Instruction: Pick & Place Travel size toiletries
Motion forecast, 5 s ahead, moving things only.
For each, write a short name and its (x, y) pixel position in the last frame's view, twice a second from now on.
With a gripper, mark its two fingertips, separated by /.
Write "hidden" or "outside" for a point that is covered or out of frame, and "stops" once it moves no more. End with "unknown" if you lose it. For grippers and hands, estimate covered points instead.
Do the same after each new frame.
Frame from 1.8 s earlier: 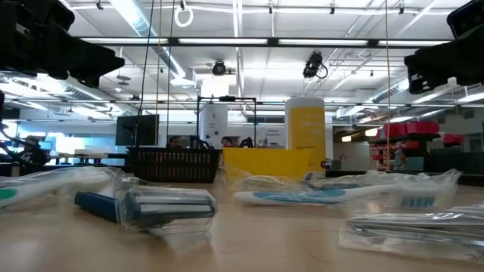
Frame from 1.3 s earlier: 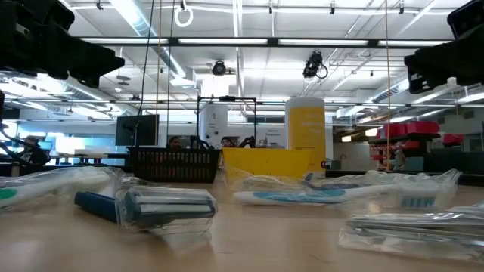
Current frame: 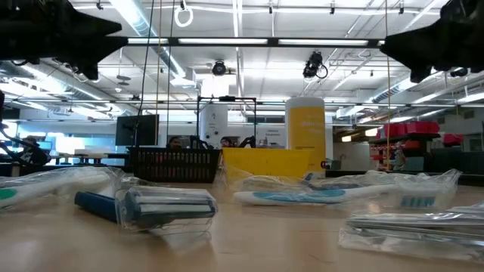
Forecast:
small white tube: (423, 182) (423, 182) (423, 182) (423, 182) (430, 181) (435, 179) (426, 164) (350, 120) (274, 124) hidden hidden
robot's left gripper: (128, 38)/(122, 26) (147, 22)/(142, 10) (158, 41)/(154, 27) (161, 39)/(156, 25) (161, 38)/(155, 24) stops
robot's right gripper: (384, 40)/(379, 47) (366, 33)/(358, 42) (426, 128)/(404, 130) (446, 190)/(418, 183) (444, 194)/(428, 191) (444, 190)/(433, 189) (437, 172)/(430, 173) (335, 123)/(335, 124) (260, 118)/(261, 119) (263, 161)/(264, 161) (265, 164)/(266, 163)

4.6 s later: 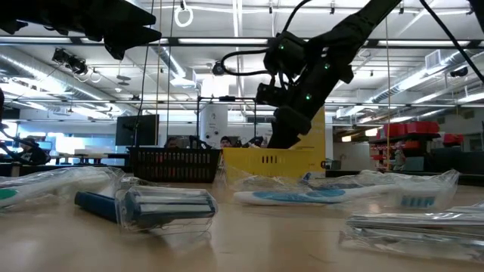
robot's left gripper: (162, 35)/(156, 20) (162, 35)/(156, 20) (156, 56)/(150, 41) (153, 59)/(145, 43) (149, 86)/(139, 70) (152, 89)/(136, 70) (166, 77)/(150, 56) (169, 75)/(154, 56) (168, 77)/(153, 59) (166, 80)/(151, 63) (171, 69)/(155, 49)
robot's right gripper: (263, 162)/(264, 161) (263, 163)/(264, 162) (255, 127)/(255, 128) (299, 110)/(295, 115) (318, 101)/(308, 110) (310, 84)/(301, 98) (301, 126)/(294, 136) (287, 165)/(283, 170) (266, 152)/(265, 157) (266, 193)/(265, 191) (265, 192)/(264, 192)

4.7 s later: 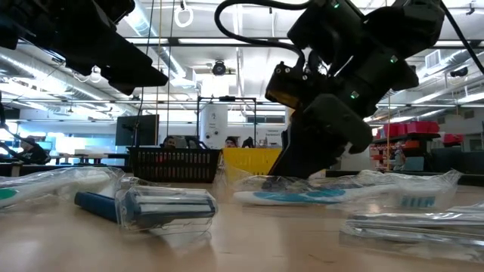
wrapped metal nail clipper: (272, 184) (272, 182) (252, 88) hidden hidden hidden hidden hidden hidden hidden hidden
wrapped blue razor: (333, 183) (333, 183) (333, 183) (333, 183) (333, 183) (333, 183) (333, 183) (333, 183) (333, 183) (327, 183) (322, 183)
robot's left gripper: (166, 80)/(151, 63) (171, 69)/(156, 49) (171, 67)/(156, 47) (182, 66)/(172, 49) (193, 76)/(189, 62) stops
robot's right gripper: (267, 193)/(266, 191) (262, 183)/(262, 183) (245, 89)/(245, 89) (257, 140)/(258, 140) (262, 165)/(263, 164) (258, 164)/(261, 163) (261, 131)/(265, 132) (354, 132)/(360, 137) (364, 169)/(382, 175) (363, 175)/(374, 181) (364, 181)/(379, 186)

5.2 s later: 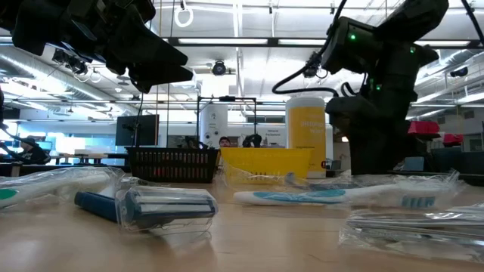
wrapped blue and white toothbrush: (393, 182) (390, 181) (396, 138) (256, 35) (220, 40) (213, 44) (205, 61) (196, 81) (186, 102) (183, 128) (180, 155)
robot's left gripper: (192, 76)/(187, 61) (192, 76)/(186, 60) (192, 75)/(187, 58) (206, 42)/(205, 23) (211, 47)/(212, 29) (214, 48)/(216, 39) (216, 36)/(216, 34) (209, 72)/(209, 70) (190, 101)/(191, 101) (183, 140)/(184, 140) (190, 156)/(190, 158)
robot's right gripper: (360, 192)/(372, 196) (358, 193)/(360, 193) (355, 137)/(355, 138) (239, 14)/(239, 16) (200, 17)/(201, 19) (202, 24)/(202, 26) (202, 25)/(203, 27) (224, 70)/(229, 76) (239, 91)/(245, 98) stops

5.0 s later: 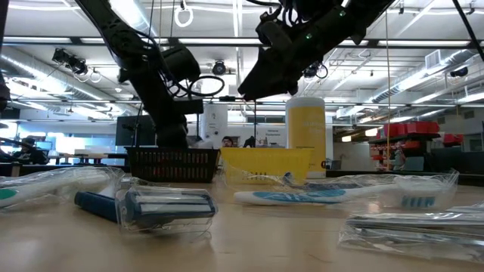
small white tube: (79, 177) (79, 177) (79, 177) (79, 177) (79, 177) (79, 176) (74, 173) (78, 173) (87, 175) (96, 177) (97, 178)
robot's left gripper: (190, 156)/(190, 158) (188, 147)/(189, 153) (152, 116)/(153, 119) (146, 107)/(146, 104) (106, 131)/(108, 125) (76, 174)/(90, 170) (87, 180)/(95, 178) (87, 180)/(92, 178) (124, 150)/(122, 145) (130, 112)/(107, 95) (112, 101)/(79, 84)
robot's right gripper: (239, 91)/(245, 98) (239, 91)/(245, 98) (241, 94)/(247, 102) (243, 97)/(249, 104) (244, 98)/(251, 107) (245, 98)/(251, 107) (244, 97)/(251, 107) (245, 92)/(249, 104) (258, 97)/(258, 111) (264, 99)/(262, 112) (300, 120)/(296, 133)

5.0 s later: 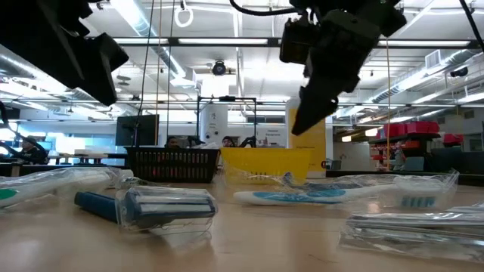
blue razor with clear cap: (148, 209) (148, 209) (148, 209) (138, 210) (127, 212) (155, 126) (178, 128) (178, 146) hidden hidden hidden
robot's left gripper: (112, 101)/(79, 84) (137, 80)/(100, 55) (137, 177)/(78, 184) (117, 221)/(65, 236) (105, 220)/(95, 223) (161, 107)/(158, 107) (176, 127)/(175, 127) (177, 147)/(177, 148) (175, 160)/(174, 161) (174, 160)/(173, 161) (183, 150)/(181, 151)
robot's right gripper: (300, 120)/(296, 133) (316, 130)/(311, 141) (301, 119)/(298, 132) (295, 112)/(293, 127) (295, 112)/(293, 126) (293, 110)/(291, 125) (291, 109)/(289, 122) (277, 109)/(277, 117) (272, 111)/(274, 120) (276, 112)/(277, 121) (354, 135)/(337, 146)

